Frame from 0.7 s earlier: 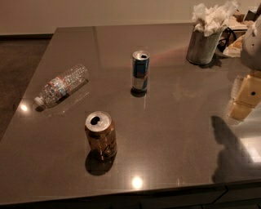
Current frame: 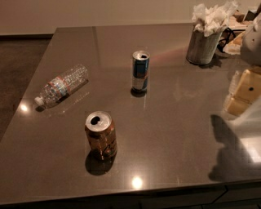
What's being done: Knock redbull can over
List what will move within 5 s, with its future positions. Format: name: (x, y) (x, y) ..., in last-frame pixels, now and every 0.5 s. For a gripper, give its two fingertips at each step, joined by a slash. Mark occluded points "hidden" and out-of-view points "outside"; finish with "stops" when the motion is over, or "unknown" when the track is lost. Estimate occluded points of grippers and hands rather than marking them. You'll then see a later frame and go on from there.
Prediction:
robot gripper: (228, 117)/(234, 82) (206, 101)/(214, 71) (184, 85)/(195, 60) (165, 75)/(177, 53) (152, 77)/(165, 55) (140, 78)/(152, 57) (133, 80)/(145, 58) (131, 79)/(142, 60) (132, 73)/(139, 61) (134, 68)/(138, 60) (133, 69)/(135, 60)

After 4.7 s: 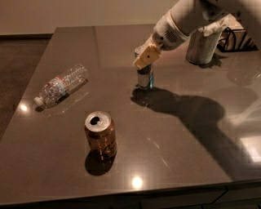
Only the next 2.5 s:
blue and silver Red Bull can: (144, 68) (140, 70) (136, 72) (132, 75) (129, 78) (128, 80)
robot gripper: (136, 66)/(139, 58) (131, 70)/(133, 61) (126, 74)/(128, 64) (122, 78)/(123, 68) (120, 83)/(120, 72) (118, 85)/(118, 75)

